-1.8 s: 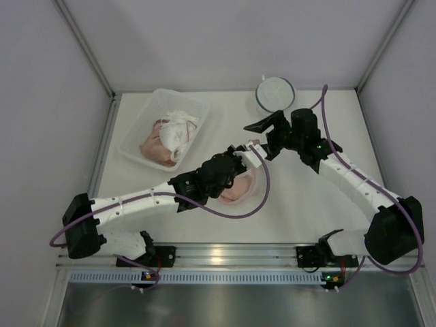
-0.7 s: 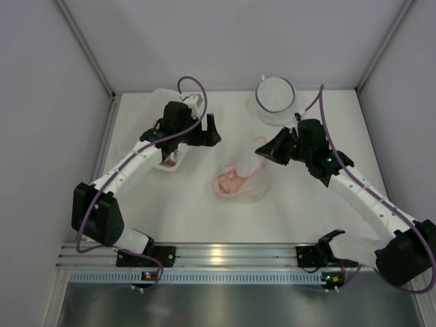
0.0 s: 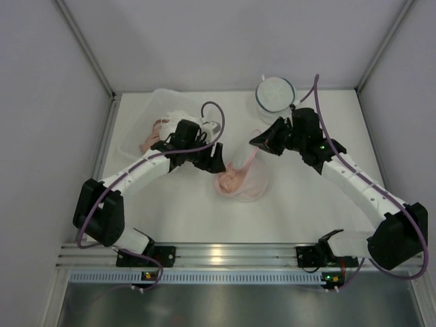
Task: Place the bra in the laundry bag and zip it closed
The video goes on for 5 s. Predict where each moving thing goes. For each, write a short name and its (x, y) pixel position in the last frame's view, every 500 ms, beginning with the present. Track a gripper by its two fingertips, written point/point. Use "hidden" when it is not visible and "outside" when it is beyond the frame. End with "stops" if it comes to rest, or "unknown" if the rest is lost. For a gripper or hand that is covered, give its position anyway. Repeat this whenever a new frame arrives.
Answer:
pink-rimmed mesh laundry bag: (243, 172) (244, 167) (242, 162) (239, 164) (237, 171) (240, 175) (242, 174) (243, 173) (244, 173) (240, 172) (233, 171)
pink bra: (234, 181) (236, 177) (237, 172) (237, 174) (236, 176) (238, 177) (240, 177) (241, 177) (241, 178) (239, 177) (232, 176)
robot's left gripper: (214, 165)/(226, 170) (220, 169)/(221, 169) (220, 164)/(220, 164) (217, 167)/(217, 167) (212, 168)/(212, 168) (216, 168)/(216, 168) (212, 167)/(227, 168) (211, 151)/(231, 155) (214, 167)/(233, 168) (221, 169)/(231, 169) (227, 166)/(227, 166)
robot's right gripper: (251, 142)/(251, 142) (249, 139)/(249, 139) (247, 131)/(247, 131) (245, 153)/(245, 153) (247, 169)/(268, 174) (259, 154)/(273, 154) (245, 157)/(262, 154) (264, 141)/(281, 144) (264, 142)/(281, 145) (264, 142)/(280, 145) (261, 142)/(276, 145)

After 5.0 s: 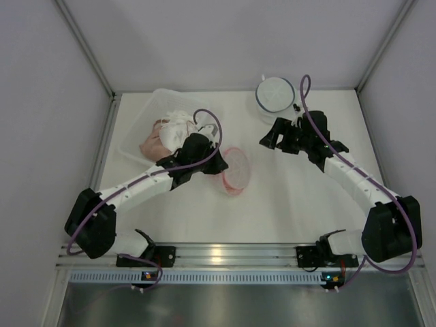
pink-rimmed mesh laundry bag: (232, 171) (233, 178) (235, 185) (236, 188) (236, 188) (236, 188) (236, 189) (237, 190) (238, 192) (240, 193) (238, 189)
pink bra: (231, 176) (232, 181) (234, 187) (234, 189) (234, 189) (234, 189) (235, 190) (235, 191) (237, 192) (238, 193) (236, 190)
robot's left gripper: (227, 166)/(227, 166) (227, 176)/(228, 176) (231, 183)/(231, 183) (229, 186)/(229, 186) (229, 186)/(229, 186) (229, 186)/(229, 186) (230, 187)/(230, 187) (230, 188)/(230, 188) (230, 188)/(230, 188) (231, 190)/(231, 190) (234, 194)/(234, 194)
robot's right gripper: (261, 142)/(275, 145) (240, 140)/(254, 136) (224, 157)/(234, 151) (227, 167)/(235, 163) (230, 169)/(231, 169) (231, 163)/(238, 161) (232, 163)/(238, 160) (232, 168)/(237, 166) (235, 164)/(235, 164) (234, 165)/(238, 164) (236, 173)/(241, 172)

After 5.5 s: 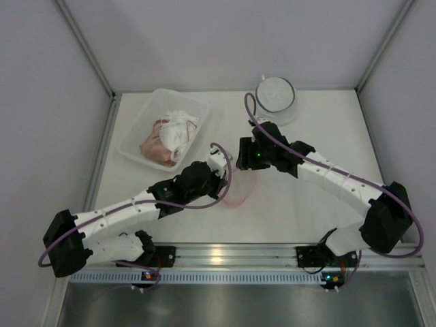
pink-rimmed mesh laundry bag: (235, 185) (228, 174) (229, 174) (229, 173) (229, 173) (229, 173) (229, 173) (229, 173) (229, 173) (229, 173) (228, 177)
pink bra: (234, 185) (227, 175) (228, 174) (228, 173) (228, 173) (228, 173) (228, 173) (228, 173) (228, 173) (228, 173) (226, 177)
robot's left gripper: (226, 182)/(226, 182) (230, 184)/(230, 184) (233, 193)/(233, 193) (233, 193)/(233, 193) (233, 193)/(233, 193) (233, 193)/(233, 193) (233, 193)/(233, 193) (233, 193)/(233, 193) (233, 192)/(233, 192) (232, 192)/(232, 192) (229, 188)/(230, 188)
robot's right gripper: (238, 163)/(250, 162) (250, 148)/(262, 149) (237, 163)/(248, 163) (241, 169)/(252, 170) (241, 171)/(250, 172) (240, 168)/(249, 169) (241, 171)/(247, 171) (243, 170)/(244, 170) (242, 172)/(245, 172) (244, 172)/(244, 172) (253, 166)/(253, 166)

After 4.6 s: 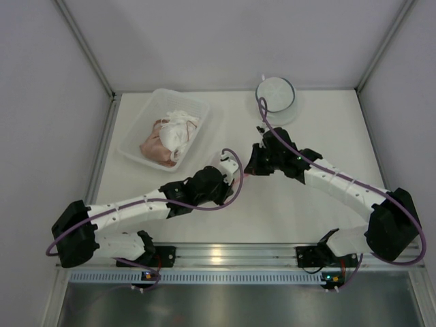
pink-rimmed mesh laundry bag: (229, 173) (227, 179) (226, 184) (227, 185) (227, 184) (227, 184) (227, 183) (228, 183) (231, 182) (243, 181) (251, 179)
pink bra: (228, 173) (226, 179) (224, 184) (225, 184) (225, 183) (225, 183) (225, 183) (226, 183) (230, 182) (242, 182) (249, 180)
robot's left gripper: (232, 192)/(232, 192) (228, 188)/(228, 188) (227, 192)/(227, 192) (229, 197)/(230, 197) (230, 197)/(230, 197) (229, 197)/(229, 197) (230, 197)/(230, 197) (230, 197)/(230, 197) (227, 191)/(228, 191) (217, 179)/(237, 193) (239, 159)/(260, 170)
robot's right gripper: (245, 171)/(245, 171) (255, 164)/(255, 164) (243, 160)/(250, 161) (238, 171)/(247, 173) (242, 175)/(250, 177) (245, 171)/(248, 172) (247, 173)/(249, 174) (249, 173)/(249, 173) (256, 163)/(256, 163) (257, 149)/(257, 149) (259, 147)/(259, 147)

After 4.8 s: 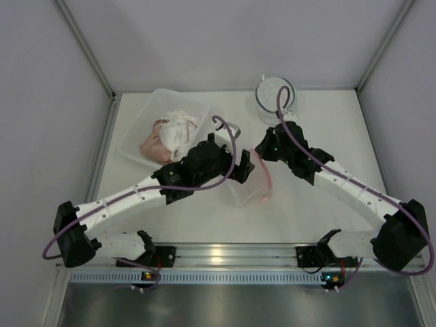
pink-rimmed mesh laundry bag: (251, 179) (251, 179) (249, 178) (248, 178) (247, 175) (251, 182) (254, 181) (252, 182) (251, 183) (249, 178) (239, 175)
pink bra: (249, 181) (249, 180) hidden (246, 178) (245, 175) (250, 182) (252, 181) (251, 182) (251, 183) (248, 178) (239, 176)
robot's left gripper: (232, 154)/(254, 166) (243, 163)/(263, 173) (252, 170)/(274, 179) (256, 178)/(270, 180) (252, 181)/(252, 181) (237, 193)/(237, 193) (237, 167)/(258, 178) (236, 152)/(250, 165) (250, 161)/(261, 178) (253, 169)/(253, 169) (232, 168)/(232, 168)
robot's right gripper: (257, 148)/(257, 148) (264, 148)/(264, 148) (265, 148)/(265, 148) (265, 150)/(265, 150) (265, 148)/(265, 148) (264, 154)/(264, 154) (266, 151)/(266, 151) (264, 153)/(264, 153) (264, 153)/(264, 153) (267, 153)/(267, 153) (268, 154)/(268, 154)

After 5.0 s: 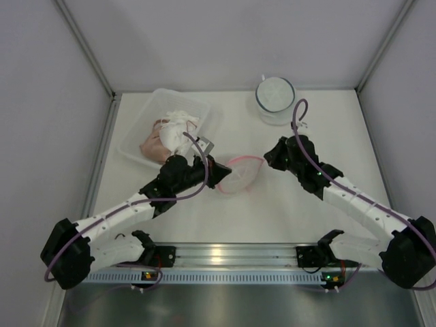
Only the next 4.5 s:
pink-rimmed mesh laundry bag: (238, 175) (255, 181) (255, 183) (252, 174) (247, 169) (240, 166) (231, 137) (234, 126) (236, 116) (236, 112)
pink bra: (238, 176) (254, 181) (254, 183) (251, 174) (246, 169) (238, 167) (229, 139) (232, 128) (235, 119) (236, 114)
robot's left gripper: (230, 169)/(230, 169) (233, 163)/(248, 176) (251, 146)/(260, 165) (259, 171)/(259, 171) (246, 169)/(246, 169) (234, 167)/(234, 167) (233, 131)/(233, 131) (241, 94)/(241, 94) (239, 91)/(240, 91) (217, 87)/(237, 82)
robot's right gripper: (267, 154)/(267, 154) (269, 156)/(269, 156) (268, 156)/(268, 156) (269, 153)/(269, 153) (275, 151)/(275, 151) (269, 150)/(269, 150) (275, 112)/(298, 118) (294, 129)/(314, 139) (300, 130)/(321, 139) (307, 115)/(330, 121)

